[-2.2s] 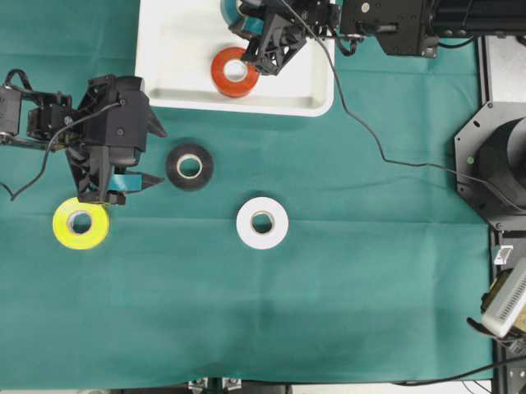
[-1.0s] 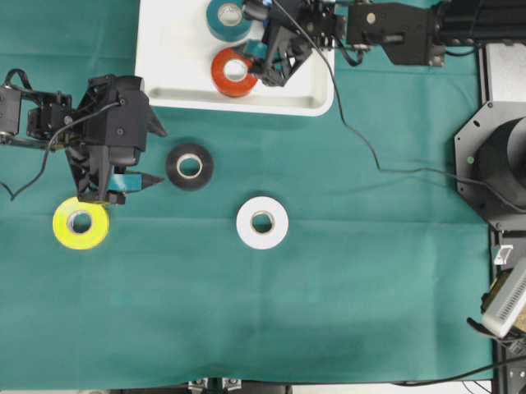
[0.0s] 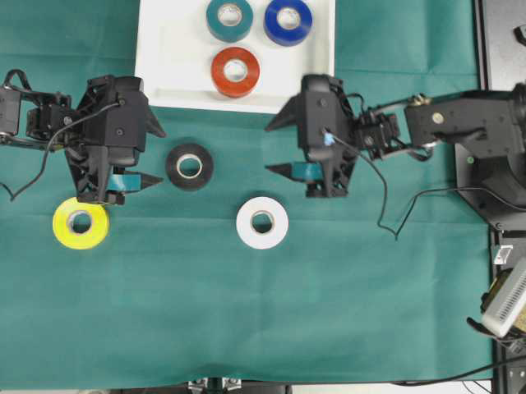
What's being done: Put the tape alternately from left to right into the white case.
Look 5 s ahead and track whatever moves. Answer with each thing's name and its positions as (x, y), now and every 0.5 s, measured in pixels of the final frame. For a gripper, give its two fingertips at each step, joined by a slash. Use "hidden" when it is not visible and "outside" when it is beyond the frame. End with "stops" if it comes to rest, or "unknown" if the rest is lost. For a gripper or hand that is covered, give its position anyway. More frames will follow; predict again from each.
yellow tape roll: (81, 223) (81, 223) (81, 223) (81, 223) (81, 223) (81, 223) (82, 223) (83, 223) (100, 206) (128, 178) (155, 150)
robot's left gripper: (165, 143)/(162, 172) (162, 145)/(159, 175) (133, 179)/(127, 208) (96, 184)/(93, 212) (88, 185)/(85, 212) (92, 189)/(90, 216) (90, 191)/(89, 215) (89, 203)/(89, 207) (107, 206)/(107, 210) (127, 200)/(126, 204) (161, 132)/(161, 136)
robot's right gripper: (268, 172)/(271, 126) (279, 185)/(280, 139) stops

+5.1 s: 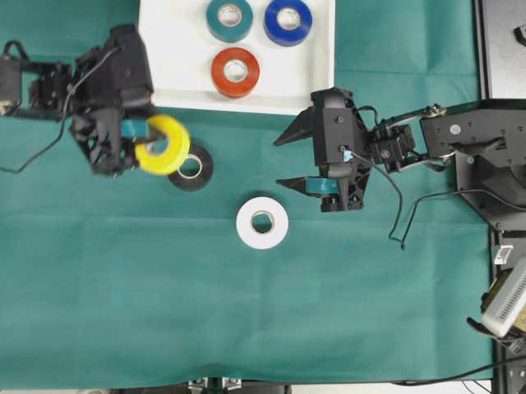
yellow tape roll: (160, 144) (171, 79) (175, 40) (178, 7) (186, 13) stops
robot's left gripper: (165, 122)/(165, 126) (176, 55)/(177, 59) (178, 6)/(179, 10) outside outside/(185, 12) outside/(187, 28) (159, 38)/(161, 88) (149, 97)/(144, 148) (140, 127)/(136, 178) stops
robot's right gripper: (279, 187)/(280, 140) (280, 187)/(279, 141) (280, 188)/(279, 141) (280, 188)/(280, 142) (280, 188)/(279, 142) (280, 188)/(279, 142) (280, 188)/(280, 142) (280, 188)/(280, 142) (282, 191)/(281, 145) (284, 205)/(282, 159) (274, 233)/(269, 187)

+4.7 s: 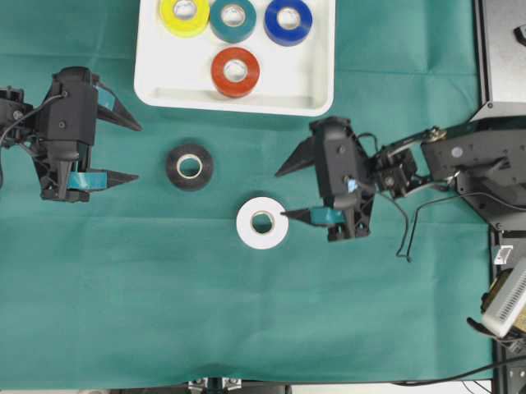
white tape roll: (262, 222) (262, 222) (262, 222) (262, 222) (262, 218) (263, 209) (265, 185) (270, 155) (287, 101) (295, 74) (288, 67)
robot's right gripper: (284, 221)/(280, 175) (270, 231)/(266, 185) (261, 223)/(260, 179) (259, 221)/(259, 181) (257, 208)/(257, 194) (259, 200)/(259, 184) (262, 186)/(263, 170) (269, 136)/(272, 121) (292, 82)/(299, 68) (298, 57)/(305, 44) (291, 68)/(312, 32)

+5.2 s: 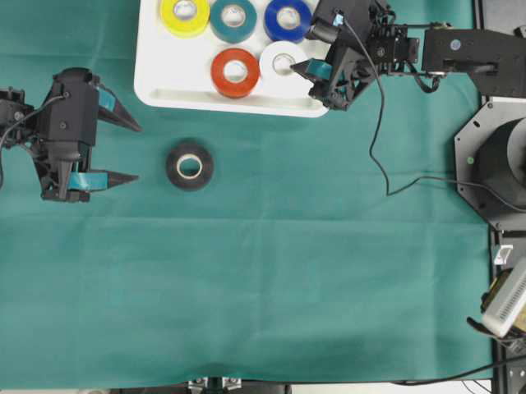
black tape roll: (189, 167) (189, 167) (189, 167) (189, 167) (189, 167) (189, 167) (189, 167) (189, 167) (189, 167) hidden (182, 154)
robot's left gripper: (140, 128)/(136, 179) (140, 128)/(136, 179) (143, 127)/(138, 178) (143, 127)/(138, 178) (144, 128)/(139, 179) (174, 169)/(164, 218) (190, 175)/(181, 221) (191, 170)/(184, 214) (190, 186)/(189, 193) (187, 186)/(186, 189) (183, 184)/(182, 188)
robot's right gripper: (291, 69)/(312, 32) (292, 83)/(311, 45) (289, 138)/(299, 96) (293, 174)/(296, 129) (294, 179)/(297, 133) (295, 179)/(297, 133) (298, 180)/(300, 134) (299, 181)/(301, 136) stops

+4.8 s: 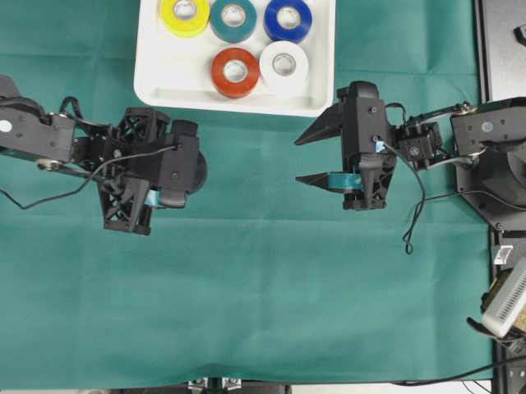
black tape roll: (182, 171) (181, 124) (179, 76) (177, 65) (179, 69) stops
robot's left gripper: (183, 186)/(182, 190) (185, 155)/(185, 159) (183, 88)/(183, 92) (179, 80)/(179, 84) (180, 59)/(180, 100) (184, 68)/(183, 106) (186, 119)/(181, 157) (177, 131)/(171, 169) (160, 127)/(155, 166) (148, 122)/(145, 162) (140, 118)/(136, 160)
robot's right gripper: (300, 183)/(301, 138) (300, 184)/(301, 138) (300, 184)/(301, 138) (300, 183)/(301, 138) (300, 183)/(301, 138) (300, 184)/(301, 139) (300, 183)/(301, 138) (300, 183)/(301, 138) (315, 181)/(315, 135) (335, 176)/(335, 129) (357, 165)/(357, 118)

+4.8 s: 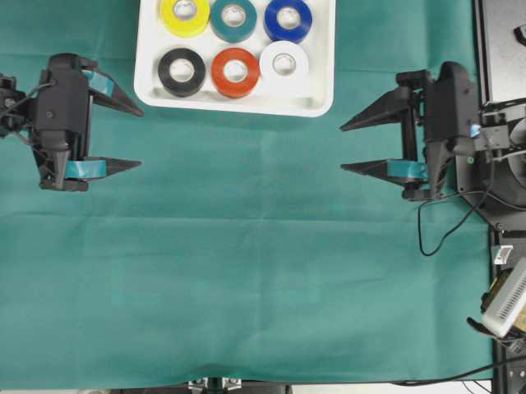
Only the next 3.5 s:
robot's left gripper: (142, 119)/(139, 161) (133, 115)/(130, 158) (108, 112)/(106, 155) (88, 110)/(86, 153) (68, 109)/(66, 153) (49, 106)/(47, 150) (41, 108)/(39, 151) (40, 109)/(38, 152)
robot's right gripper: (348, 169)/(348, 122) (370, 162)/(369, 114) (381, 160)/(379, 112) (390, 159)/(389, 111) (396, 158)/(395, 110) stops

